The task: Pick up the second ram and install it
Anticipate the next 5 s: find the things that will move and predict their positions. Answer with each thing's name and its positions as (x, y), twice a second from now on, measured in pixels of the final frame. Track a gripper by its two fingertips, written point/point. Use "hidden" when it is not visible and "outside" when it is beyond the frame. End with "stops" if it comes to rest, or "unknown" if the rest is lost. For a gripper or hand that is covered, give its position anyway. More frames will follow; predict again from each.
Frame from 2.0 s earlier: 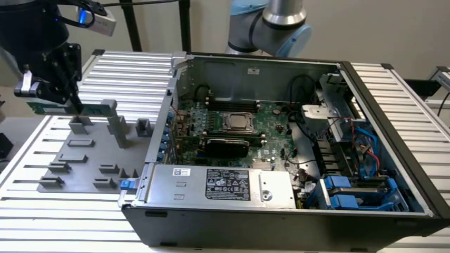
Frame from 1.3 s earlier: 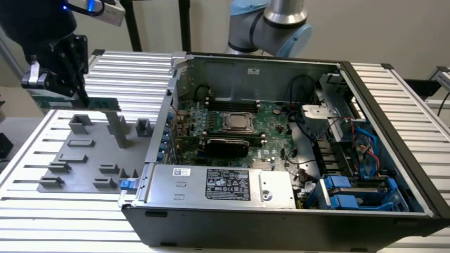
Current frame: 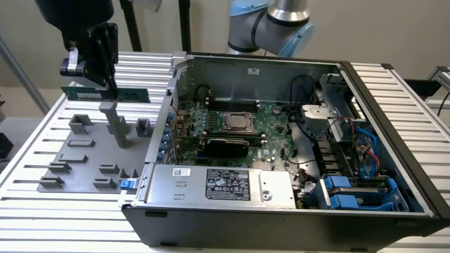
green RAM stick: (106, 94) (123, 94) (138, 93) (153, 93) (166, 92) (179, 90) (191, 88) (202, 85) (211, 84) (220, 84) (227, 84)
gripper: (117, 95)/(116, 96) (131, 95)/(131, 96) (145, 95)/(145, 97) (160, 95)/(159, 96) (173, 93)/(173, 95) (186, 91)/(186, 93) (197, 88)/(197, 89) (207, 86)/(207, 87) (217, 85)/(217, 86) (224, 85)/(224, 86) (231, 85)/(231, 86)

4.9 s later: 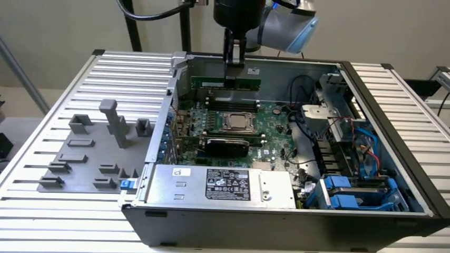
green RAM stick: (226, 84) (231, 85) (234, 88) (236, 91) (237, 93) (238, 94) stops
gripper: (230, 85)/(230, 86) (235, 86)/(235, 88) (238, 89)/(238, 90) (239, 92)/(239, 94) (240, 94)/(240, 96) (240, 96)/(240, 97) stops

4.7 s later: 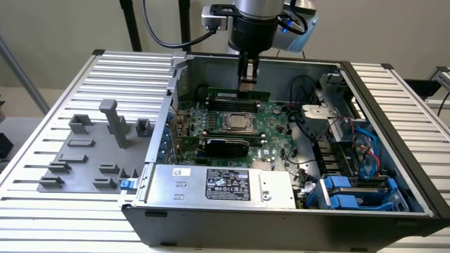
green RAM stick: (239, 95) (239, 98) (238, 101) (238, 104) (237, 107) (237, 110) (236, 113) (236, 116) (236, 118) (235, 121) (235, 124)
gripper: (241, 96)/(241, 97) (241, 99)/(241, 101) (240, 103)/(240, 104) (240, 106)/(240, 107) (239, 109)/(239, 110) (239, 111)/(239, 113) (238, 114)/(238, 115) (238, 117)/(238, 118) (238, 120)/(238, 121) (237, 122)/(237, 124) (237, 126)/(237, 127)

